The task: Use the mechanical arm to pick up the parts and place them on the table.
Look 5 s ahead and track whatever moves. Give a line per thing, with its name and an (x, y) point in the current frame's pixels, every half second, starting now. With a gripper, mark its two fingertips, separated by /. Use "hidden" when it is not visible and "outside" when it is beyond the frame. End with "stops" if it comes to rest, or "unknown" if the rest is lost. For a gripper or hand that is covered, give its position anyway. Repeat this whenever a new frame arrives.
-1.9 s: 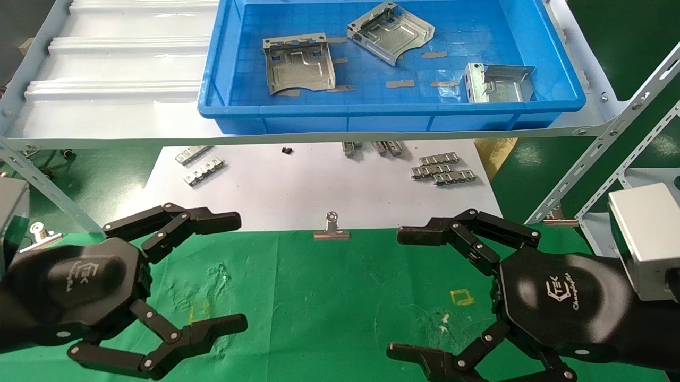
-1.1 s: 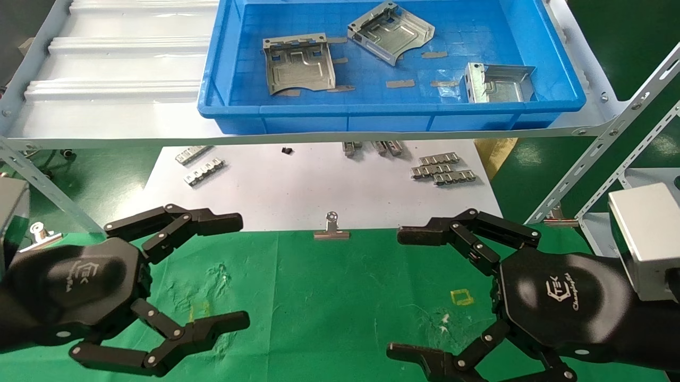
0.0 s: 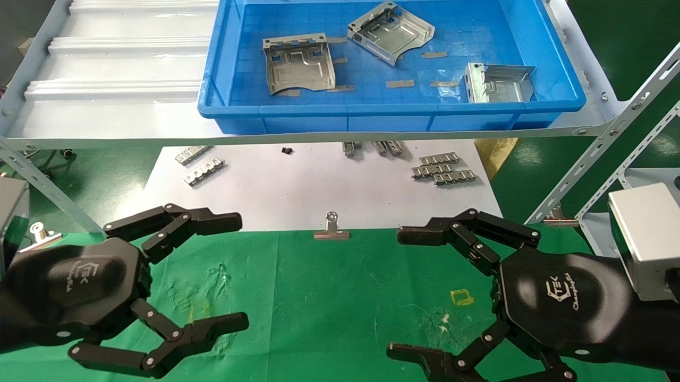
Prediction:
stamped metal bracket: (391, 33) (391, 33) (391, 33) (391, 33) (391, 33) (391, 33) (391, 33) (391, 33) (391, 33) (373, 38) hidden
robot's left gripper: (237, 283)/(232, 208) (233, 288)/(229, 205) (234, 287)/(229, 206) (240, 277)/(236, 211) (248, 257)/(245, 225) (249, 244)/(248, 236) (249, 242)/(249, 238) (249, 242)/(249, 238) (249, 242)/(249, 238) (249, 251)/(247, 230) (244, 270)/(240, 216)
robot's right gripper: (401, 364)/(403, 266) (401, 364)/(403, 266) (401, 364)/(403, 266) (401, 364)/(403, 266) (399, 358)/(402, 262) (359, 147)/(384, 97) (350, 55)/(383, 26) (360, 64)/(392, 38) (350, 71)/(375, 53) (347, 73)/(358, 65) (379, 30)/(382, 28)

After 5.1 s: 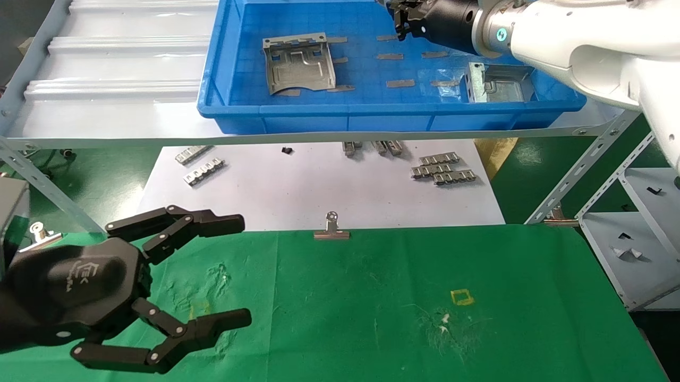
stamped metal bracket: hidden (391, 4) (419, 126) (447, 235) (465, 290) stops
robot's left gripper: (242, 273)/(238, 214) (234, 287)/(229, 206) stops
robot's right gripper: (386, 20)/(388, 18) (385, 43)/(386, 41) (420, 140)/(421, 137) (461, 297)/(461, 294) (486, 334)/(486, 331) (480, 329)/(479, 326) (482, 321)/(481, 316) (461, 306)/(457, 288) (456, 315)/(450, 277) (420, 326)/(416, 273) (393, 327)/(395, 266)

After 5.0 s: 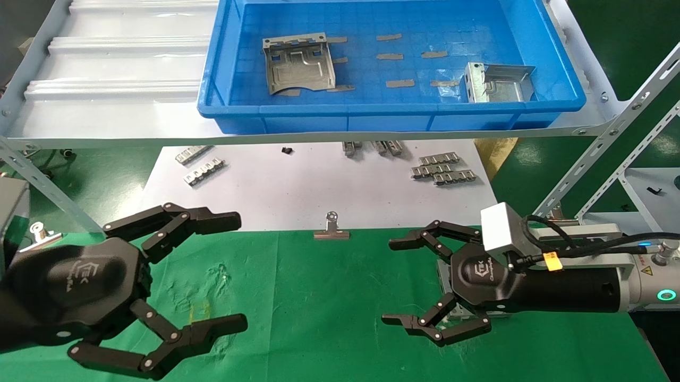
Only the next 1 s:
robot's right gripper: (393, 327)/(395, 266) (389, 331)/(392, 259) (400, 361)/(401, 266)

